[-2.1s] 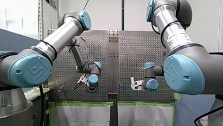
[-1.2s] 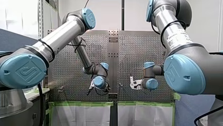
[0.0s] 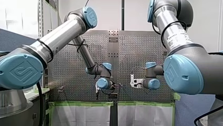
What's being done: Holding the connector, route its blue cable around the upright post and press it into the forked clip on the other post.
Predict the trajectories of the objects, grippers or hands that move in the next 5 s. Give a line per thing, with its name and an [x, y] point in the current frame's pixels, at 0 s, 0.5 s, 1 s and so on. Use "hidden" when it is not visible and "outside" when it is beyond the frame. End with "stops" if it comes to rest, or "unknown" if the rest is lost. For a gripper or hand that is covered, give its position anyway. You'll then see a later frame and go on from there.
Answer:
robot's left gripper: [114, 86] [113, 84] [113, 83] [109, 83] [110, 83] [111, 86] [113, 90] [115, 89] [113, 89] [114, 88] [115, 87]
robot's right gripper: [136, 82] [135, 82] [136, 81] [136, 81] [136, 82] [137, 86] [139, 87] [141, 85] [142, 84] [141, 86] [141, 86]

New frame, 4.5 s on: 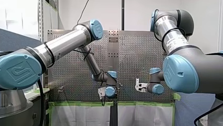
thin blue cable with connector: [109, 86] [109, 86] [109, 86] [109, 86] [109, 86] [108, 86] [107, 87] [107, 87] [106, 87] stops
robot's left gripper: [114, 88] [115, 87] [114, 89] [115, 88] [114, 88] [114, 88] [115, 87] [113, 93] [114, 88] [118, 89] [119, 89]

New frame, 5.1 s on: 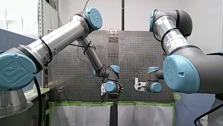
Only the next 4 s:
robot's left gripper: [119, 89] [120, 87] [118, 81] [114, 78] [111, 75] [108, 70] [103, 66] [99, 67] [97, 70]

